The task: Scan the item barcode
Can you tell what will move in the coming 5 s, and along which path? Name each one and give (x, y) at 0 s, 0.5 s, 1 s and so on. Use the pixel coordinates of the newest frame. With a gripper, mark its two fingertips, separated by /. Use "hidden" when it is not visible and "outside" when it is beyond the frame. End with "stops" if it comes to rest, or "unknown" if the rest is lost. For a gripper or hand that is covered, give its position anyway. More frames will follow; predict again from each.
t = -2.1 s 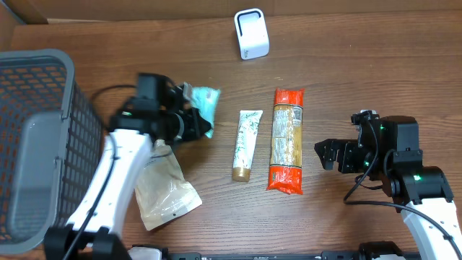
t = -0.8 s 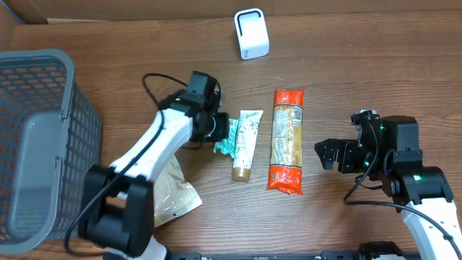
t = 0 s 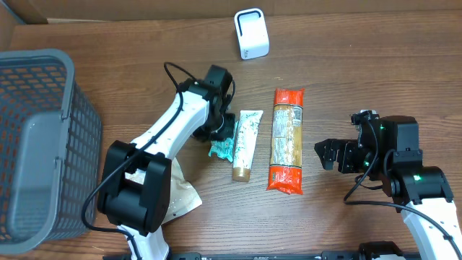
robot's left gripper: (224, 138)/(224, 138) (219, 141)/(219, 141) (216, 150)/(216, 150) (220, 117)/(221, 117) (215, 138)/(215, 138) (215, 130)/(215, 130) (194, 94)/(199, 94) (149, 95)/(186, 95) stops
robot's right gripper: (316, 150)/(348, 148) (316, 150)/(348, 148) (316, 150)/(348, 148) (316, 150)/(348, 148) (316, 150)/(348, 148) (317, 150)/(349, 148) (318, 149)/(350, 147) (307, 146)/(335, 143) (306, 113)/(333, 115) (296, 130)/(321, 134) (284, 138)/(306, 139)

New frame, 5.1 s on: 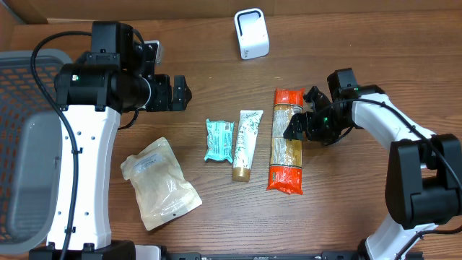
spaghetti pack with red ends: (287, 141) (287, 141) (290, 143) (300, 145) (331, 147) (323, 147) (323, 147) (323, 145) (324, 139) (325, 133) (319, 135)
robot's right gripper: (284, 138)/(306, 139) (283, 140)/(302, 141) (288, 145)/(291, 145) (304, 142)/(306, 143) (330, 146)/(332, 146) (292, 145)/(316, 142) (323, 124)/(354, 133) (306, 152)/(327, 157) (314, 157)/(318, 158) (327, 143)/(333, 143) (298, 153)/(329, 148)

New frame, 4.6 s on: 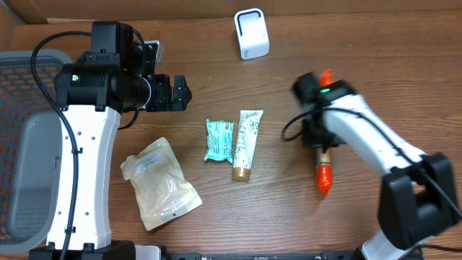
spaghetti pack with red ends: (325, 132) (317, 136) (310, 139) (305, 142) (298, 138) (279, 106) (284, 52) (280, 22) (272, 25) (267, 29) (271, 29)
robot's right gripper: (322, 145)/(328, 145) (296, 154)/(327, 150) (289, 164)/(315, 159) (303, 164)/(313, 162) (292, 155)/(295, 154) (275, 138)/(277, 137) (287, 72)/(291, 71) (281, 32)/(284, 30) (280, 40)/(282, 37) (283, 40)/(285, 37) (285, 40)/(287, 37)

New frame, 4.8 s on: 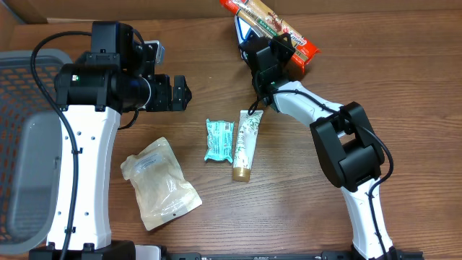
spaghetti pack with red ends: (269, 28) (275, 30) (323, 38) (410, 56) (396, 81) (385, 101) stops
robot's right gripper: (284, 40)/(286, 37) (290, 46)/(292, 43) (328, 55)/(332, 54) (395, 85)/(397, 87) (380, 104)/(384, 116) (355, 107)/(368, 120) (255, 120)/(280, 116) (240, 147)/(265, 148) (239, 152)/(254, 154) (234, 153)/(251, 156) (240, 155)/(243, 156)

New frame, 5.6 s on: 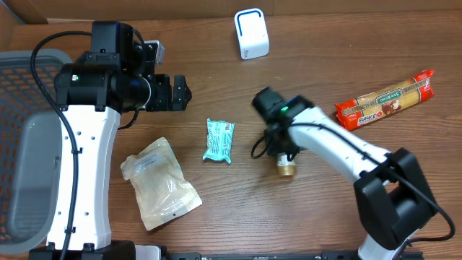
white tube with gold cap: (285, 142) (281, 143) (273, 145) (272, 147) (274, 147) (272, 147) (279, 147) (291, 150) (296, 162) (286, 178) (277, 177)
robot's right gripper: (285, 151)/(289, 150) (280, 158)/(291, 154) (263, 161)/(277, 157) (239, 155)/(254, 151) (273, 118)/(301, 124) (263, 135)/(283, 141) (269, 139)/(271, 139) (292, 137)/(294, 137) (294, 151)/(298, 149) (259, 170)/(285, 162) (256, 152)/(288, 142)

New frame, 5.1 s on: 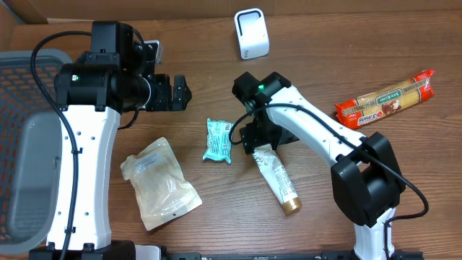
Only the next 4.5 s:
white tube with gold cap: (276, 177) (276, 177) (276, 177) (276, 177) (282, 173) (289, 168) (295, 157) (299, 142) (302, 141) (284, 143)
robot's right gripper: (252, 155)/(283, 144) (257, 156)/(266, 152) (278, 153)/(298, 148) (278, 180)/(296, 176) (252, 198)/(270, 191) (273, 210)/(295, 206) (293, 162)/(315, 162) (286, 144)/(310, 149) (287, 138)/(308, 156) (277, 144)/(287, 147)

